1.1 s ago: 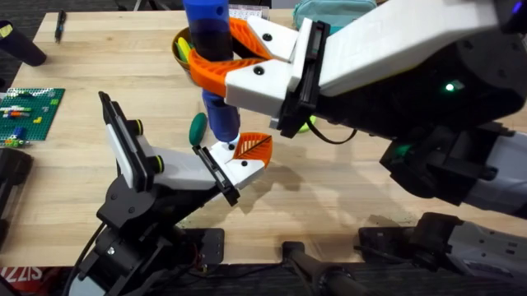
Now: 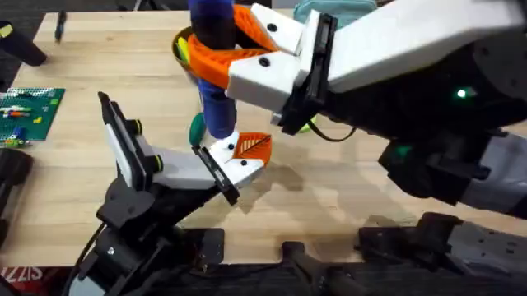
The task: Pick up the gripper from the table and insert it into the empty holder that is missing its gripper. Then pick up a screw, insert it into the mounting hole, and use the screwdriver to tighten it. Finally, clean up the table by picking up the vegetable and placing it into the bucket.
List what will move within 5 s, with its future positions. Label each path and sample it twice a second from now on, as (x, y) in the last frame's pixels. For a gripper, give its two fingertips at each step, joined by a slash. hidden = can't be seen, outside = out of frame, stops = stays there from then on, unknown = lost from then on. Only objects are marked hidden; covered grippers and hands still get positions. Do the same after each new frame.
right gripper: (190, 39)/(206, 10) (189, 45)/(204, 20) (189, 49)/(202, 22) (193, 40)/(208, 12) (190, 44)/(204, 16) stops

